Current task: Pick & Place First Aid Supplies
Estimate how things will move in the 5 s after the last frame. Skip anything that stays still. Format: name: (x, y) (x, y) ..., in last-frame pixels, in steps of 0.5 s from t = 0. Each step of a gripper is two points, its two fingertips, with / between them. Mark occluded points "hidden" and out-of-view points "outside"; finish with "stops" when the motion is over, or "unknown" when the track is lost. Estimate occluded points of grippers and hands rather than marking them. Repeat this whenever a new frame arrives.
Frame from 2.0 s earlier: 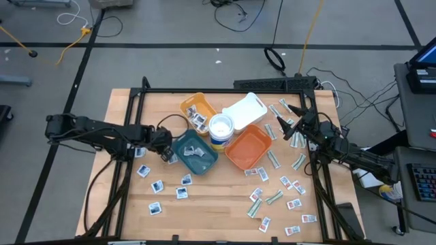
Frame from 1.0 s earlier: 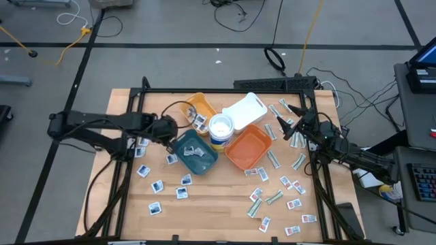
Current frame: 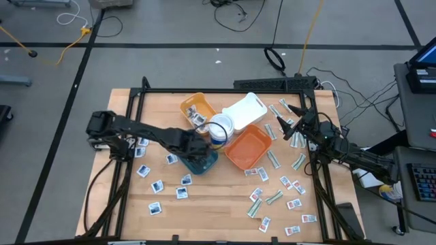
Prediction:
blue and white square packet: (144, 141) (144, 141) (144, 141) (144, 141) (144, 141) (144, 141) (144, 141) (146, 139) (148, 135) (151, 131) (154, 120)
robot's left gripper: (192, 154)/(192, 154) (192, 155)/(198, 160) (190, 148)/(198, 156) (175, 132)/(183, 137) (152, 131)/(161, 132) (139, 138)/(149, 139) (140, 139)/(150, 140) (141, 141)/(149, 142) (151, 141)/(151, 141) (156, 134)/(156, 134) (159, 121)/(159, 121)

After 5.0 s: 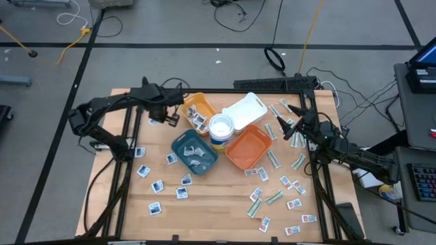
blue and white square packet: (154, 120) (181, 137) hidden hidden (191, 156) stops
robot's left gripper: (159, 121)/(159, 121) (180, 130)/(180, 130) (188, 146)/(188, 146) (189, 150)/(191, 152) (177, 148)/(183, 155) (153, 157)/(158, 166) (142, 155)/(150, 160) (144, 153)/(151, 155) (146, 153)/(152, 156) (153, 158)/(157, 163) (144, 155)/(147, 161)

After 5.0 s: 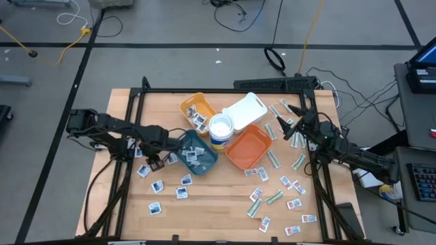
blue and white square packet: (195, 163) (195, 163) (194, 162) (191, 157) stops
blue and white square packet: (191, 156) (191, 156) (190, 155) (187, 150) stops
robot's left gripper: (144, 155)/(147, 161) (144, 151)/(149, 156) (144, 149)/(150, 153) (143, 148)/(149, 152) (147, 145)/(154, 148) (146, 140)/(154, 142) (143, 132)/(150, 131) (145, 142)/(151, 138) (148, 148)/(151, 143) (138, 151)/(141, 146) (140, 151)/(144, 145)

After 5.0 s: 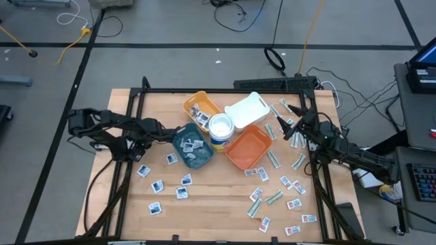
robot's left gripper: (140, 151)/(144, 145) (144, 146)/(147, 143) (145, 144)/(147, 142) (158, 134)/(158, 134) (164, 129)/(164, 129) (171, 115)/(171, 115) (186, 120)/(186, 120) (187, 144)/(187, 144) (184, 146)/(187, 151) (161, 157)/(165, 166) (142, 167)/(146, 177)

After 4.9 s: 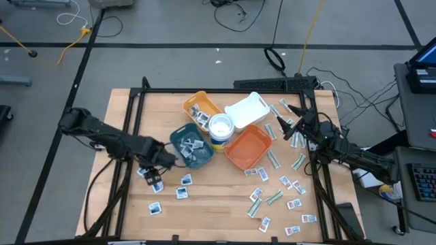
blue and white square packet: (143, 171) hidden hidden hidden hidden hidden hidden hidden (193, 150) stops
robot's left gripper: (145, 165)/(148, 175) (142, 172)/(145, 182) (145, 173)/(146, 179) (146, 176)/(146, 176) (158, 172)/(158, 172) (180, 153)/(180, 153) (190, 146)/(190, 146) (191, 145)/(193, 148) (185, 143)/(190, 151) (167, 171)/(172, 180) (144, 192)/(149, 201)

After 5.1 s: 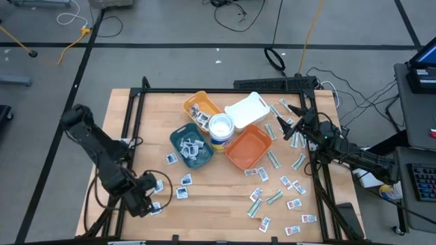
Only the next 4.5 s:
blue and white square packet: (155, 208) hidden hidden hidden hidden hidden hidden hidden (189, 148) (189, 148)
robot's left gripper: (143, 194)/(148, 203) (148, 202)/(153, 211) (152, 203)/(154, 207) (148, 200)/(149, 200) (150, 186)/(150, 186) (173, 154)/(173, 154) (184, 145)/(184, 145) (184, 142)/(188, 148) (176, 149)/(183, 160) (163, 168)/(168, 179)

